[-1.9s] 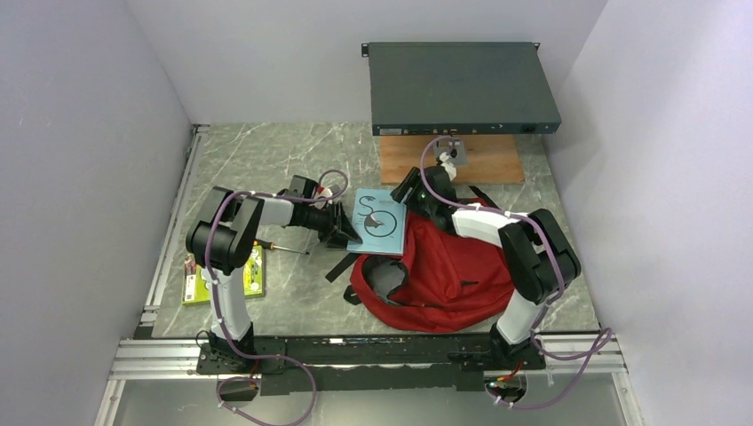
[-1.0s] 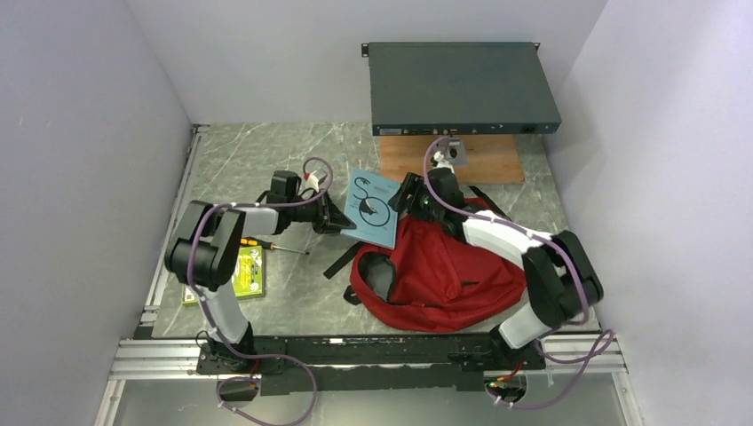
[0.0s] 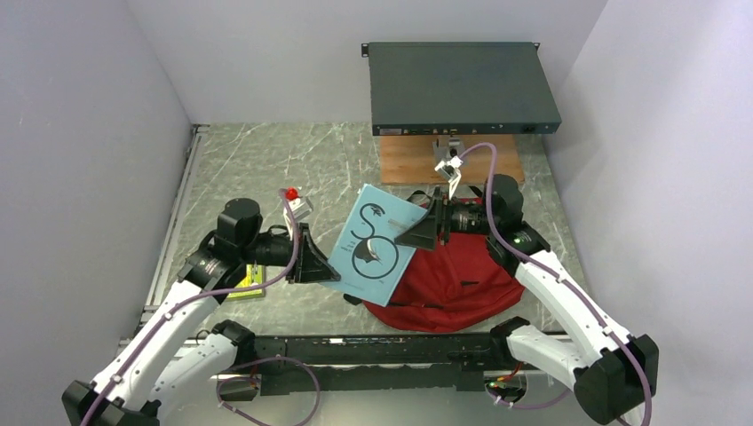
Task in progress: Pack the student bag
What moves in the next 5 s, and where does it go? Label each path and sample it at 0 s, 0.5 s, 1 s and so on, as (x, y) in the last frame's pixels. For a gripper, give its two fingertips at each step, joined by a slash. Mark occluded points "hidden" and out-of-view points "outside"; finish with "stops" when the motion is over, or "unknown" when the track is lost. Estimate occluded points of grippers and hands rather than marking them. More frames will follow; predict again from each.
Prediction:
light blue book: (374, 245) (381, 239) (365, 204) (359, 198) (316, 202) (279, 238) (318, 264) (341, 283) (358, 283) (371, 273) (393, 270)
robot's left gripper: (339, 274)/(339, 275) (344, 249)/(347, 261) (330, 221)/(333, 222) (340, 217)/(339, 217) (283, 212)/(286, 213) (269, 253)/(272, 254) (300, 270)/(302, 271) (320, 287)/(322, 288) (336, 286)/(337, 285) (357, 276)/(358, 275) (401, 267)/(402, 265)
robot's right gripper: (395, 239)/(399, 230) (402, 233)/(402, 232) (390, 203)/(390, 203) (384, 200)/(383, 200) (396, 220)/(415, 222) (376, 280)/(406, 276) (399, 267)/(399, 267) (406, 247)/(407, 247) (398, 247)/(398, 247) stops

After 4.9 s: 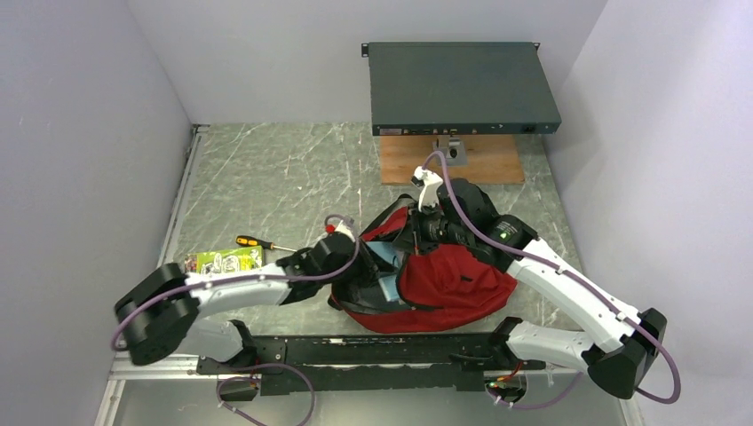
light blue book: (392, 269) (407, 271) (413, 271) hidden hidden hidden hidden hidden hidden hidden hidden
lime green paperback book: (224, 275) (224, 275) (224, 275) (224, 275) (224, 275) (224, 275) (224, 275) (224, 275) (224, 275) (251, 276) (276, 277)
red backpack: (428, 267) (428, 267) (429, 266) (436, 265) (441, 264) stops
robot's left gripper: (395, 271)/(397, 269) (399, 281)/(416, 262) (383, 288)/(399, 279) (412, 267)/(422, 264) (397, 271)/(424, 270) (365, 253)/(390, 267) (223, 240)/(259, 228) (187, 257)/(215, 232) (171, 267)/(197, 243) (206, 270)/(227, 246) (247, 261)/(273, 241)
robot's right gripper: (394, 243)/(394, 243) (398, 246)/(398, 246) (399, 245)/(399, 245) (404, 247)/(404, 247) (411, 242)/(411, 242) (411, 244)/(415, 243) (400, 233)/(423, 225) (390, 237)/(417, 225) (382, 240)/(407, 227) (368, 245)/(394, 231) (319, 264)/(343, 250)

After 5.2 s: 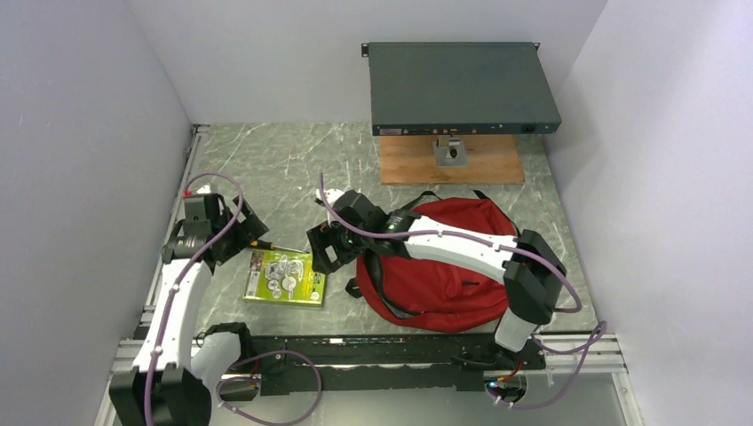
lime green paperback book: (286, 278) (286, 278) (286, 278) (287, 278) (289, 280) (292, 282) (293, 285) (292, 286) (292, 273) (305, 227) (325, 211)
robot's left gripper: (238, 250)/(266, 229) (267, 289)/(289, 267) (272, 294)/(292, 272) (273, 292)/(293, 270) (273, 292)/(293, 269) (274, 291)/(293, 268) (276, 289)/(295, 266) (274, 289)/(294, 266) (251, 248)/(278, 231) (252, 237)/(278, 225) (303, 241)/(307, 222)
robot's right gripper: (314, 267)/(338, 252) (308, 269)/(329, 255) (309, 263)/(328, 252) (308, 265)/(319, 260) (299, 266)/(313, 263) (300, 274)/(319, 273) (295, 279)/(312, 281) (304, 283)/(311, 283) (298, 274)/(299, 274) (315, 207)/(315, 207) (336, 206)/(336, 206)

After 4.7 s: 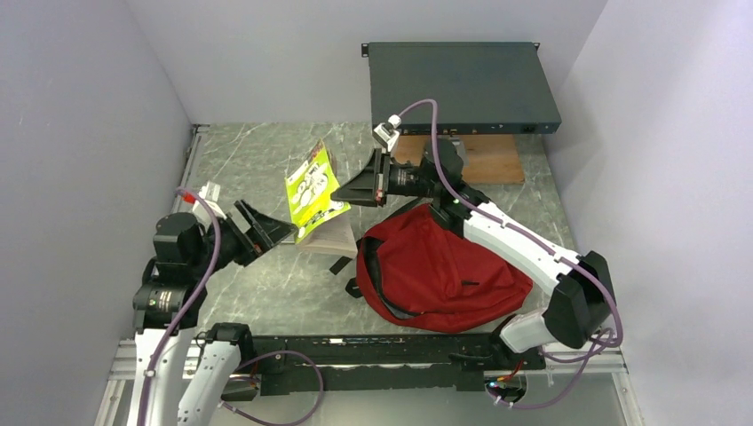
lime green paperback book: (319, 201) (331, 220) (322, 213) (321, 221) (351, 259) (364, 282) (364, 286) (361, 258) (355, 231) (349, 218) (337, 221)
robot's left gripper: (276, 240)/(295, 225) (312, 242)/(308, 220) (316, 230)/(310, 216) (313, 230)/(314, 228) (338, 256)/(340, 259) (354, 290)/(356, 296) (353, 288)/(354, 294) (305, 222)/(322, 230) (325, 228)/(323, 232) (330, 231)/(327, 233) (331, 225)/(332, 226)
robot's right gripper: (331, 197)/(331, 197) (337, 206)/(337, 206) (340, 213)/(340, 213) (354, 241)/(359, 240) (373, 231)/(395, 213) (371, 264)/(378, 244) (377, 276)/(376, 273) (379, 239)/(379, 238) (378, 211)/(377, 211) (375, 203)/(374, 204) (373, 199)/(377, 199)

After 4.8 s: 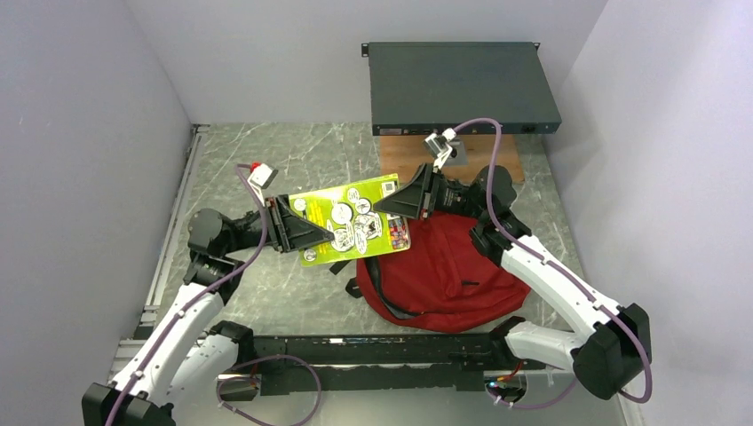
lime green paperback book: (348, 219) (312, 226) (276, 234) (303, 241) (335, 256) (367, 273) (383, 258) (398, 252) (411, 257) (422, 262) hidden
robot's left gripper: (334, 233)/(333, 234) (276, 222)/(283, 223) (266, 245)/(274, 244) (287, 249)/(294, 249) (325, 259)/(329, 259) (348, 281)/(353, 279) (365, 265)/(369, 261) (402, 265)/(406, 262) (421, 267)/(434, 255) (398, 275)/(421, 267) (416, 272)/(423, 270)
robot's right gripper: (373, 205)/(373, 205) (379, 222)/(398, 223) (359, 269)/(385, 262) (392, 263)/(392, 262) (412, 226)/(412, 225) (401, 227)/(401, 227) (397, 229)/(397, 229) (396, 232)/(396, 232) (405, 229)/(405, 229) stops

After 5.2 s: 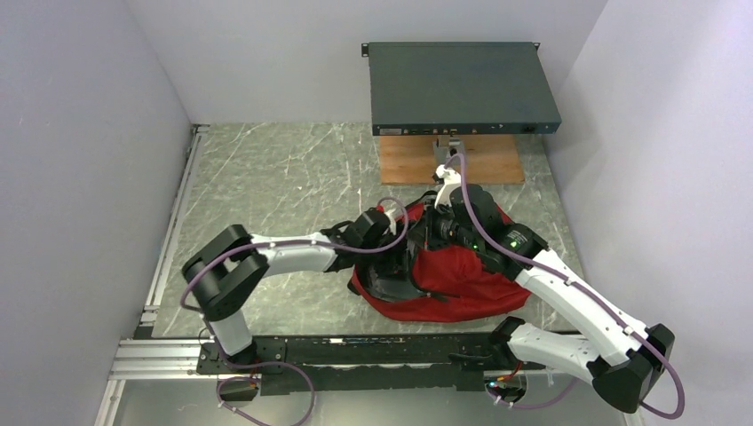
lime green paperback book: hidden (437, 260) hidden hidden (433, 261) (433, 263) (433, 264) (432, 264) (432, 264) (431, 270) (430, 276)
robot's left gripper: (404, 277)/(423, 274) (365, 260)/(386, 261) (349, 276)/(361, 274) (341, 262)/(366, 263) (354, 247)/(373, 251) (388, 247)/(398, 252) (384, 239)/(399, 243) (392, 235)/(398, 236) (395, 242)/(395, 242) (387, 255)/(387, 255) (381, 254)/(381, 254)
robot's right gripper: (409, 234)/(409, 234) (415, 247)/(415, 247) (391, 298)/(391, 298) (406, 277)/(408, 276) (429, 253)/(429, 253) (423, 245)/(423, 245) (422, 245)/(422, 245) (422, 246)/(423, 246) (408, 274)/(418, 270) (399, 237)/(425, 231) (396, 222)/(417, 231)

